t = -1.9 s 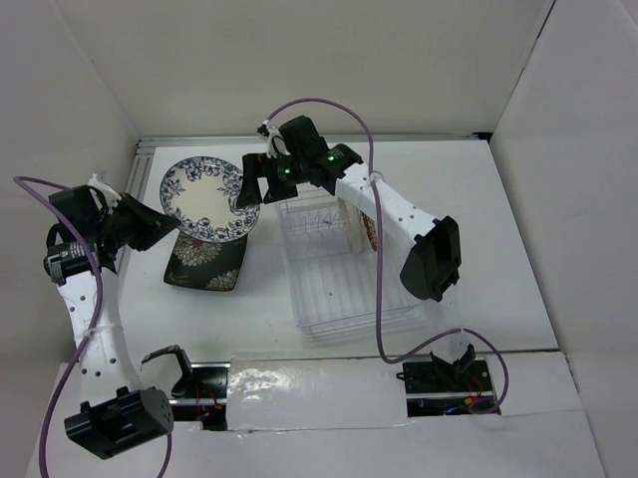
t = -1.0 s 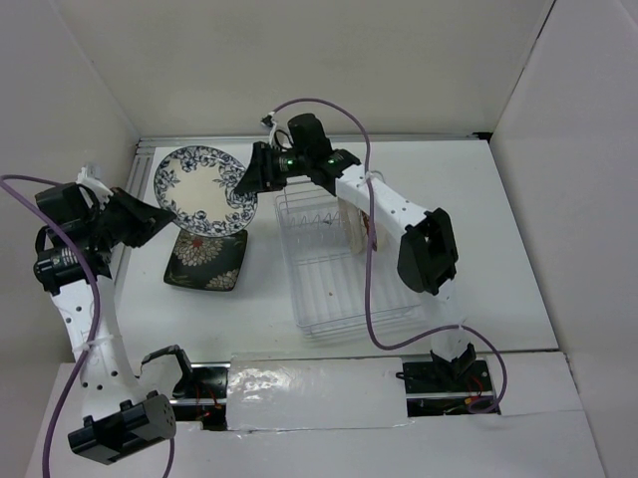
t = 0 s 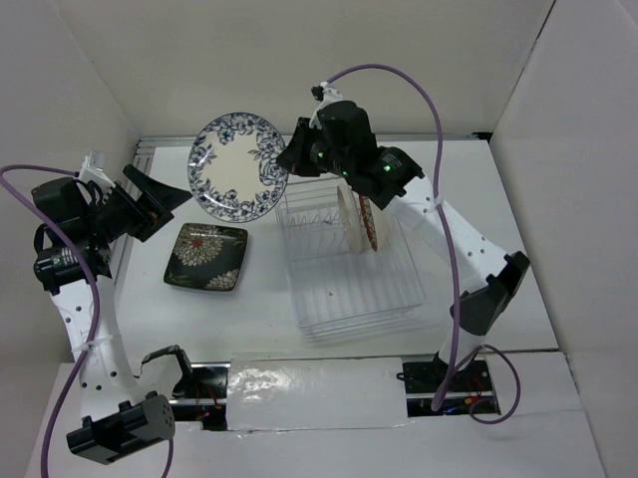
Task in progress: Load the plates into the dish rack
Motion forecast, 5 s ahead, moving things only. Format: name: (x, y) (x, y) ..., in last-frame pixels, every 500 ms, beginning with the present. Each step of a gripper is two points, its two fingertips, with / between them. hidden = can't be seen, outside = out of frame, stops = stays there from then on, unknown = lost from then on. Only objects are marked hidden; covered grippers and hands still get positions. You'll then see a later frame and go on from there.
round blue-and-white floral plate: (238, 167) (296, 169) hidden hidden (328, 213) (329, 216) (334, 212) (335, 222) (328, 233) (327, 230) (324, 220)
robot's left gripper: (172, 213)/(189, 192) (173, 211)/(190, 190) (174, 210)/(190, 190) (175, 213)/(191, 192) (176, 216)/(192, 194) (177, 217)/(193, 196) (176, 217)/(192, 196) (176, 217)/(192, 196) (175, 217)/(192, 196) (186, 246)/(200, 221) (186, 251)/(200, 226)
robot's right gripper: (279, 158)/(280, 158) (333, 160)/(335, 159) (350, 164)/(352, 163) (352, 184)/(354, 184) (339, 199)/(341, 198) (343, 200)/(345, 199) (350, 197)/(351, 197) (350, 207)/(352, 207) (338, 216)/(344, 214) (331, 214)/(345, 209) (323, 216)/(352, 207)

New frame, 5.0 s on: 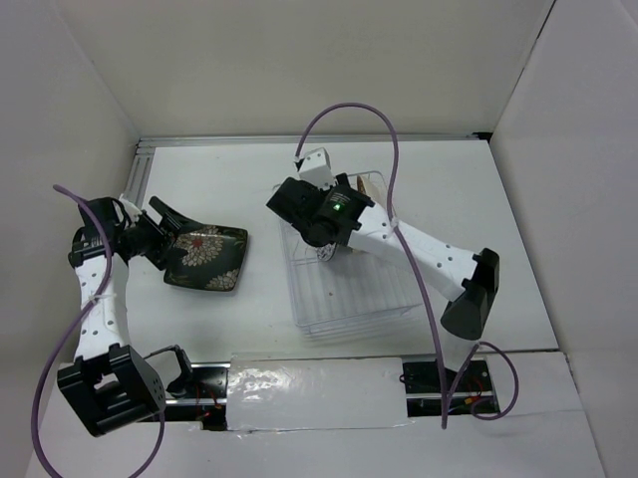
square dark floral plate: (206, 257) (206, 257) (206, 257) (206, 255) (205, 246) (204, 232) (211, 214) (222, 200) (228, 199) stops
robot's left gripper: (186, 251)/(201, 225) (175, 279)/(190, 248) (181, 300)/(191, 269) (193, 289)/(198, 265) (190, 266)/(190, 266) (183, 255)/(183, 255) (187, 234)/(187, 234) (190, 218)/(190, 218) (196, 216)/(196, 216) stops
robot's right gripper: (324, 215)/(352, 207) (320, 208)/(353, 201) (328, 213)/(363, 206) (329, 214)/(364, 207) (326, 214)/(361, 207) (261, 214)/(290, 199) (249, 218)/(273, 204) (259, 189)/(286, 181) (249, 194)/(271, 187) (245, 191)/(263, 187) (253, 192)/(255, 192)

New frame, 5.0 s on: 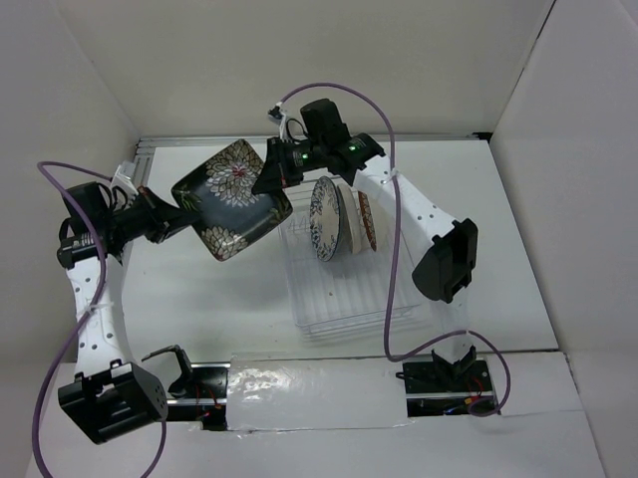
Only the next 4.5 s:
square dark floral plate: (231, 200) (308, 182) (324, 180) (319, 194) (313, 203) (309, 208) (306, 212) (301, 218) stops
robot's left gripper: (198, 216)/(198, 216) (188, 221)/(203, 204) stops
robot's right gripper: (253, 192)/(255, 192) (322, 180)/(326, 180) (344, 177)/(348, 177) (334, 189)/(338, 188) (328, 199)/(332, 198) (322, 202)/(326, 201) (320, 205)/(323, 205) (313, 214)/(316, 213) (296, 207)/(326, 201) (433, 147)/(475, 163)

